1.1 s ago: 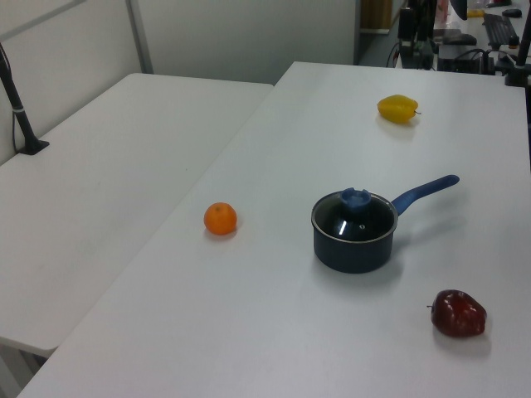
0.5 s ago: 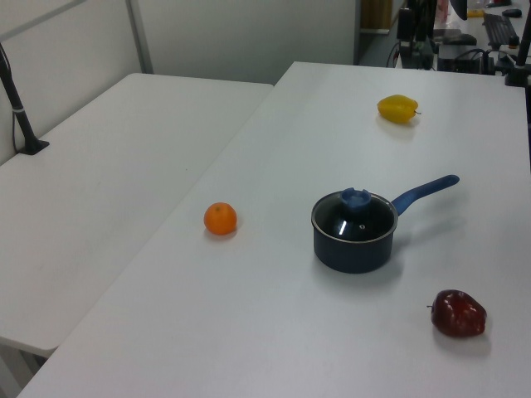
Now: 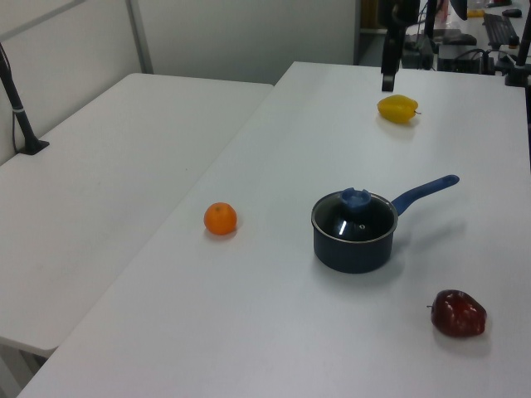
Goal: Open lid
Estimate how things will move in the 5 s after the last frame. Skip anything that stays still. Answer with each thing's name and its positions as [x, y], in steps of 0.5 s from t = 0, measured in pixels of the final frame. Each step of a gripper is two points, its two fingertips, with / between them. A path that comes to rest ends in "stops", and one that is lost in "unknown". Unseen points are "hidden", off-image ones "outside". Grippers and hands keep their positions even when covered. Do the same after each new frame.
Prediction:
glass lid with blue knob: [354, 216] [354, 216] [354, 216] [354, 216] [354, 216] [354, 214] [356, 188] [356, 145] [367, 128] [361, 145] [354, 166]
gripper: [392, 72]/[386, 90] [378, 129]/[378, 150] [368, 170]/[361, 191] [362, 182]/[352, 206] [360, 191]/[353, 211] [359, 193]/[353, 209] [360, 166]/[354, 181] [362, 125]/[352, 137] [374, 109]/[362, 119] [369, 127]/[357, 136] [361, 151]/[350, 160]

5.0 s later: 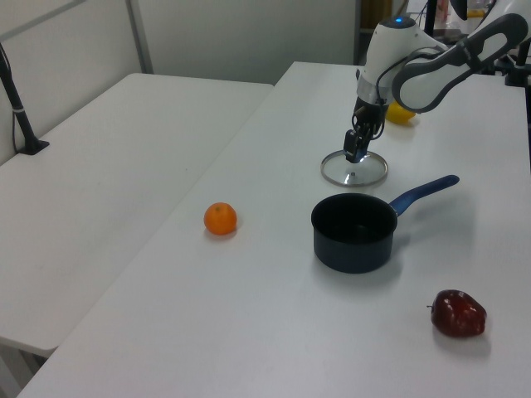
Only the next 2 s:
gripper: [361, 151]/[350, 160] [362, 149]/[347, 161] [370, 125]/[352, 141] [405, 79]/[393, 99] [429, 57]/[420, 72]

